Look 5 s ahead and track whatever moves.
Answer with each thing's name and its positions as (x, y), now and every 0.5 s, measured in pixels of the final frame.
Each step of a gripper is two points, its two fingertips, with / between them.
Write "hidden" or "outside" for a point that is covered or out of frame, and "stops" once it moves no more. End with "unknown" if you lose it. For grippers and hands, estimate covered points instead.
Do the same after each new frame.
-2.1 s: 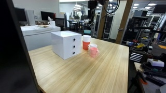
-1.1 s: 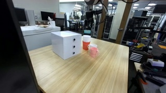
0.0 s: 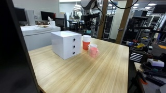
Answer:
teal plastic cup: (87, 34) (87, 30) (87, 21) (92, 25) (94, 33) (95, 38) (96, 40) (98, 42) (99, 43) stops
gripper: (89, 31)/(86, 32) (89, 27)/(85, 29) (89, 17)/(86, 18) (94, 20)/(92, 21) (95, 29)/(93, 32) (96, 35)/(95, 38) (96, 35)/(96, 39) (96, 35)/(96, 39) (96, 34)/(96, 38) (102, 32)/(100, 34) (104, 30)/(100, 30)

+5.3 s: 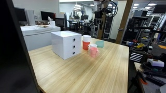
gripper: (101, 30)/(97, 30) (96, 32)/(92, 33) (94, 34)/(91, 35) (96, 35)/(94, 37) (98, 37)/(97, 40) (100, 39)/(100, 42) (102, 39)/(102, 42) (104, 40)/(104, 43) (104, 40)/(105, 43) (105, 41)/(106, 43) (103, 41)/(103, 44)

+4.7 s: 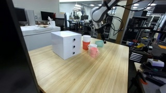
teal plastic cup: (99, 44) (96, 44) (95, 43) (94, 43) (92, 42) (92, 40) (94, 40) (95, 39) (92, 39) (91, 38) (91, 38)
gripper: (104, 41)/(105, 43) (101, 42)/(101, 45) (99, 41)/(97, 43) (98, 41)/(96, 43) (97, 42)/(95, 43) (95, 40)/(95, 40) (95, 37)/(95, 37) (97, 34)/(95, 35) (98, 33)/(94, 35) (96, 33)/(93, 36) (94, 33)/(91, 36)

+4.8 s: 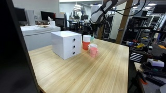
teal plastic cup: (90, 38) (92, 38) (93, 39) (94, 39) (95, 39) (95, 38) (95, 37) (94, 38) (93, 39) (93, 40) (94, 41)
gripper: (95, 33)/(92, 36) (93, 32)/(90, 36) (94, 34)/(91, 37) (95, 35)/(93, 38) (97, 34)/(94, 38) (96, 35)/(95, 37) (96, 34)/(96, 35) (95, 35)/(95, 35) (93, 36)/(93, 37) (94, 38)/(94, 38) (96, 38)/(95, 38)

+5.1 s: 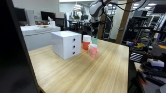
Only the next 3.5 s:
gripper: (96, 38)/(95, 38) (95, 39)/(95, 39) (95, 40)/(95, 40) (96, 42)/(95, 43) (96, 40)/(95, 41) (93, 31)/(92, 32) (91, 26)/(88, 26) (90, 26)/(87, 26)

